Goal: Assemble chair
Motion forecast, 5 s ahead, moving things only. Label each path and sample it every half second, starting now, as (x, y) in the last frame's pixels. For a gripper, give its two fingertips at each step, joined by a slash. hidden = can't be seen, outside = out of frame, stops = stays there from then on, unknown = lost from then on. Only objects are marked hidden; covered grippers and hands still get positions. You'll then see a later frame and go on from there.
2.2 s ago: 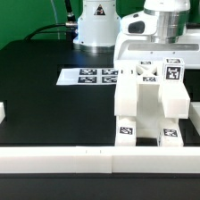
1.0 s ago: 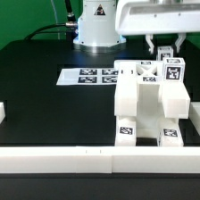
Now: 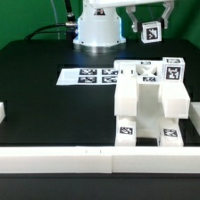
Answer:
white cube nut with tags: (152, 32) (147, 33) (136, 42) (132, 47) (128, 51) (128, 56) (127, 61) stops
gripper: (143, 31)/(159, 29) (137, 31)/(154, 29) (124, 39)/(143, 37) (124, 42)/(142, 40) (116, 49)/(133, 47) (116, 57)/(133, 54) (116, 59)/(133, 57) (115, 59)/(132, 57) (117, 56)/(134, 54) stops

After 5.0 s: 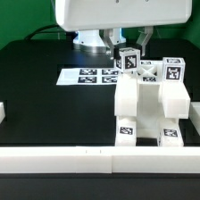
white cube nut with tags: (128, 60) (127, 63) (126, 66) (126, 67) (126, 67) (125, 67) (125, 67) (126, 67) (129, 67) (131, 68) (131, 68)
white chair assembly: (150, 101) (149, 100) (148, 102) (148, 103) (148, 103) (148, 103) (149, 103) (150, 103) (153, 102) (155, 102) (155, 103)
gripper: (117, 58)/(134, 56) (117, 61)/(133, 59) (116, 64)/(132, 62) (116, 64)/(132, 62) (116, 64)/(133, 63) (116, 63)/(135, 64) (118, 63)/(136, 65) (121, 62)/(136, 65) (126, 62)/(138, 66) (124, 61)/(143, 67) (115, 60)/(151, 66)

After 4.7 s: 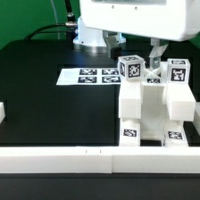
white cube nut with tags: (131, 68) (131, 68) (131, 68) (131, 68) (132, 68) (132, 68) (132, 68) (139, 68) (142, 68) stops
white chair assembly: (155, 103) (155, 103) (155, 103) (155, 103) (155, 103) (156, 103) (157, 102) (163, 102) stops
gripper: (121, 59)/(146, 67) (114, 61)/(153, 65) (111, 63)/(153, 64) (113, 65)/(146, 63) (121, 64)/(139, 64) (123, 63)/(141, 65) (127, 62)/(142, 65) (138, 62)/(148, 66) (135, 61)/(156, 68) (128, 62)/(166, 67) (124, 64)/(166, 65)

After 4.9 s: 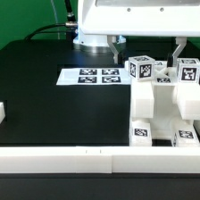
white cube nut with tags: (142, 68) (142, 68) (142, 68) (143, 68) (142, 68) (144, 68) (149, 69) (151, 69) stops
white chair assembly: (165, 102) (165, 102) (165, 102) (165, 102) (166, 102) (168, 102) (172, 102) (174, 102) stops
gripper: (124, 64)/(167, 65) (121, 67)/(162, 64) (132, 66)/(150, 65) (133, 66)/(151, 65) (135, 65)/(153, 66) (140, 64)/(154, 67) (148, 64)/(158, 68) (142, 62)/(166, 69) (136, 63)/(172, 69) (131, 65)/(173, 67) (131, 67)/(172, 66)

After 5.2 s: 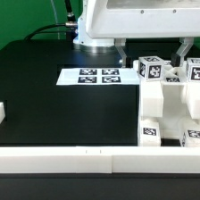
gripper: (131, 67)/(172, 66) (131, 66)/(173, 66) (138, 66)/(169, 66) (143, 66)/(161, 66) (145, 66)/(163, 68) (148, 65)/(161, 68) (147, 65)/(163, 69) (138, 64)/(172, 70) (132, 66)/(175, 68) (130, 68)/(172, 67) (132, 69)/(164, 67)

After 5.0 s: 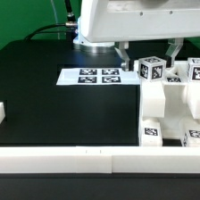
gripper: (132, 69)/(164, 67) (139, 68)/(157, 68) (140, 67)/(159, 68) (143, 67)/(158, 69) (146, 66)/(158, 70) (137, 65)/(169, 72) (133, 66)/(173, 70) (131, 68)/(173, 68) (134, 69)/(166, 67) (141, 68)/(159, 68) (142, 67)/(160, 69)

